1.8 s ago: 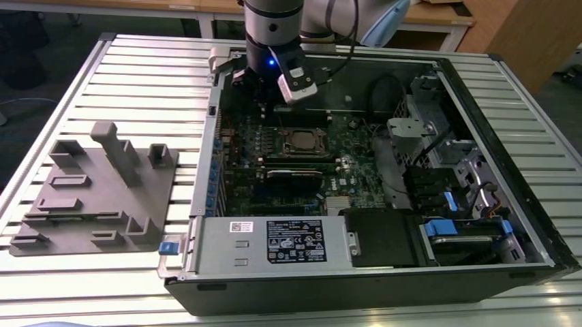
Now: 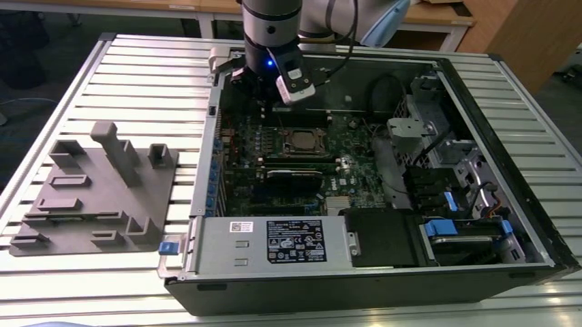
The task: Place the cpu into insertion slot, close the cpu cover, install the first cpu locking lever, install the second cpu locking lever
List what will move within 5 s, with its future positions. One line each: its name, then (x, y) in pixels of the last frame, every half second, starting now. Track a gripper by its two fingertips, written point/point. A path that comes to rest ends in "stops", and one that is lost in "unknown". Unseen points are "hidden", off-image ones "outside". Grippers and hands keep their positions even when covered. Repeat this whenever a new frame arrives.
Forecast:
metal cpu locking lever: (279, 117) (279, 117) (279, 117) (279, 117) (280, 117) (281, 115) (284, 115) (291, 117) (299, 120) stops
gripper: (269, 111)/(269, 111) (269, 110)/(269, 110) (269, 108)/(269, 108) (270, 108)/(269, 108) (273, 108)/(272, 108) (277, 108)/(276, 108) (281, 108)/(281, 108) (286, 108)/(285, 108) stops

